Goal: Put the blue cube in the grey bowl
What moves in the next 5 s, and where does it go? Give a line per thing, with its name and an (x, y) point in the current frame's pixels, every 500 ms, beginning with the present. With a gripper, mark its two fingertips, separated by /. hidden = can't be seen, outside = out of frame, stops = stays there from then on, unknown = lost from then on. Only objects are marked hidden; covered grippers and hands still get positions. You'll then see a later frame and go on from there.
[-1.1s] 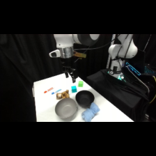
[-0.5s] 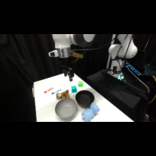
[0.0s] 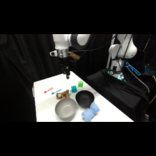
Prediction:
blue cube: (74, 89) (74, 89) (74, 89) (74, 89) (74, 89) (74, 89) (74, 89) (74, 88) (74, 87) (73, 85) (72, 86)
gripper: (65, 74)/(68, 78) (66, 75)/(68, 80) (68, 79)/(69, 84) (69, 81)/(71, 86) (72, 83)/(73, 87) (73, 84)/(74, 89) (73, 86)/(75, 91) (74, 88)/(74, 91) (74, 85)/(75, 88) (73, 83)/(74, 86) (71, 84)/(73, 87)

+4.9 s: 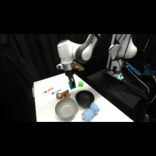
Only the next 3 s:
blue cube: (72, 85) (70, 91) (68, 96) (65, 101) (65, 106) (67, 113) (67, 112)
gripper: (72, 84)/(73, 87) (70, 86)/(72, 90) (67, 92)/(70, 96) (64, 99)/(66, 103) (64, 103)/(66, 108) (62, 101)/(66, 109) (62, 95)/(66, 103)

